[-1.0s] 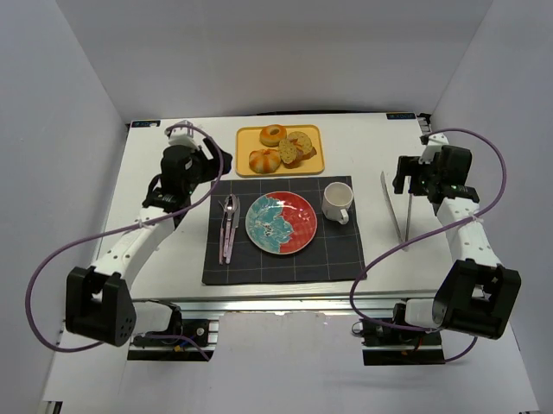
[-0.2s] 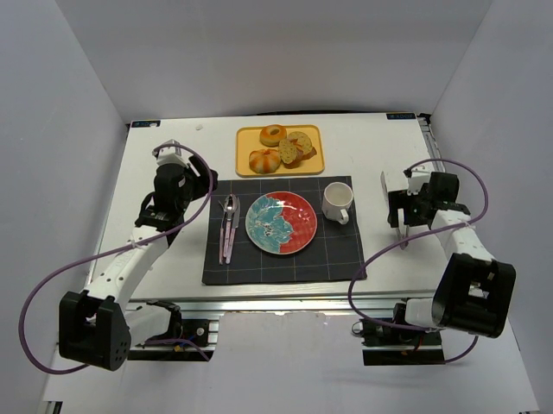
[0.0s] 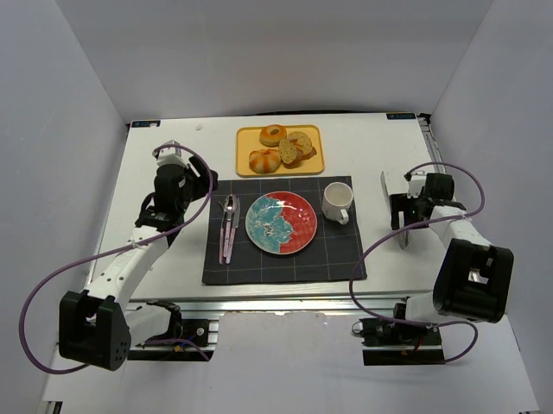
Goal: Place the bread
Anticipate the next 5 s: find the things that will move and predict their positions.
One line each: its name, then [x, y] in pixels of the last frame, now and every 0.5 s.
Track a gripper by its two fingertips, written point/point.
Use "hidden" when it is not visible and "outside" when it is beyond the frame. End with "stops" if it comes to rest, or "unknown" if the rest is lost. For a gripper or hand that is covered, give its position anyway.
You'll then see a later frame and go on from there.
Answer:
metal tongs: [400, 210] [400, 208] [398, 204] [346, 142] [302, 150] [292, 157] [290, 161] [289, 163] [291, 166] stops
robot's right gripper: [393, 224]/[419, 222] [394, 217]/[413, 217] [397, 211]/[399, 211] [347, 150]/[354, 144] [307, 160]/[313, 151] [291, 172]/[297, 160] [293, 170]/[299, 157] [292, 175]/[298, 162] [293, 173]/[299, 160] [294, 177]/[300, 166] [295, 175]/[299, 168]

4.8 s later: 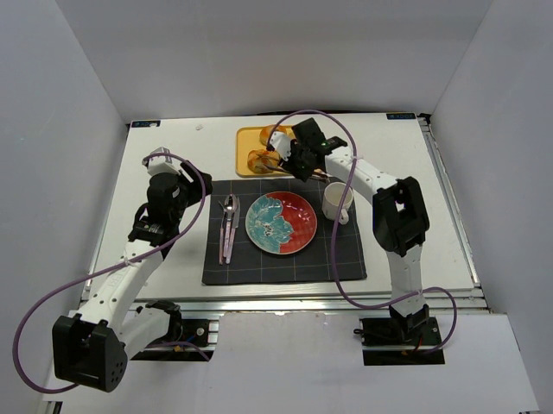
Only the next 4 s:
metal tongs: [293, 169] [292, 169] [286, 163] [299, 189] [309, 213] [312, 210] [325, 189] [372, 190] [393, 204]
round scored bread roll: [263, 160] [263, 160] [255, 154] [263, 184] [272, 210] [275, 218] stops
robot's left gripper: [191, 184]/[209, 175] [191, 184]/[208, 175] [190, 181]/[208, 172] [191, 178]/[208, 169] [192, 176]/[210, 167] [192, 175]/[209, 166] [194, 175]/[211, 167] [207, 169]/[210, 168] [204, 172]/[219, 164]
robot's right gripper: [296, 176]/[300, 168] [295, 176]/[297, 171] [290, 165]/[292, 160] [306, 194]/[308, 189] [317, 222]/[318, 217] [315, 224]/[318, 214] [319, 205]/[322, 197] [392, 175]/[394, 175] [384, 208]/[407, 208]

